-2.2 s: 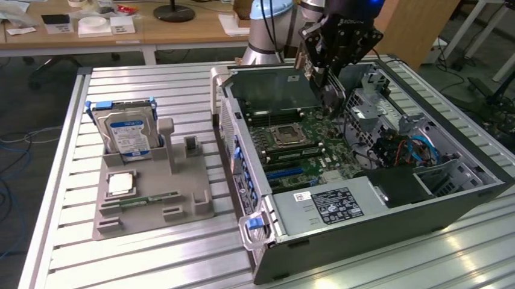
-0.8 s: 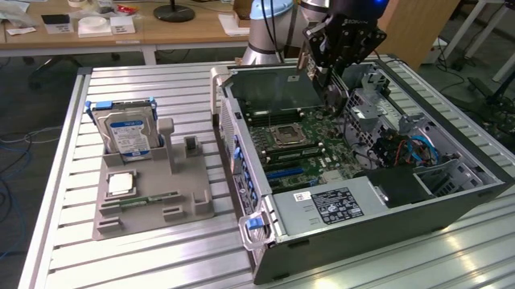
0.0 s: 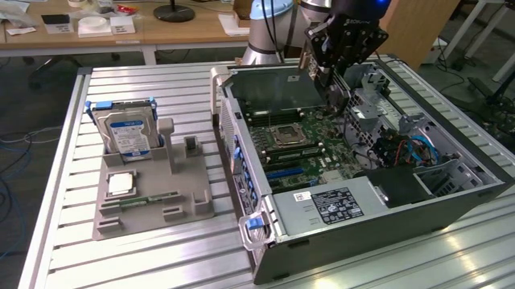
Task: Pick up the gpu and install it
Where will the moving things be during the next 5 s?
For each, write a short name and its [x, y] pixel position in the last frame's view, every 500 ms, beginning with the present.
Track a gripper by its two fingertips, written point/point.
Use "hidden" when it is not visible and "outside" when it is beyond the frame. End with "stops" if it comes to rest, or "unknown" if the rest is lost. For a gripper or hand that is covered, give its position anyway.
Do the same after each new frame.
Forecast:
graphics card: [326, 80] [329, 80] [331, 79] [335, 78] [338, 78] [340, 77] [342, 77] [344, 77] [344, 77] [346, 77] [349, 77]
gripper: [333, 81]/[324, 82] [335, 81]/[326, 82] [338, 81]/[329, 81] [341, 80]/[332, 81] [344, 80]/[336, 81] [347, 80]/[339, 80] [350, 79]/[342, 80] [351, 79]/[343, 80] stops

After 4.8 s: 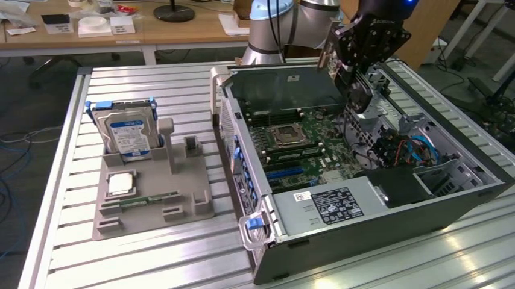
graphics card: [348, 77] [352, 77] [356, 76] [362, 75] [370, 74] [376, 73] [378, 73] [380, 73] [378, 75] stops
gripper: [354, 79]/[346, 80] [357, 79]/[349, 79] [362, 78]/[354, 79] [369, 78]/[361, 78] [377, 77]/[369, 78] [384, 76]/[376, 77] [388, 76]/[380, 76] [388, 76]/[381, 77] [387, 78]/[380, 79] stops

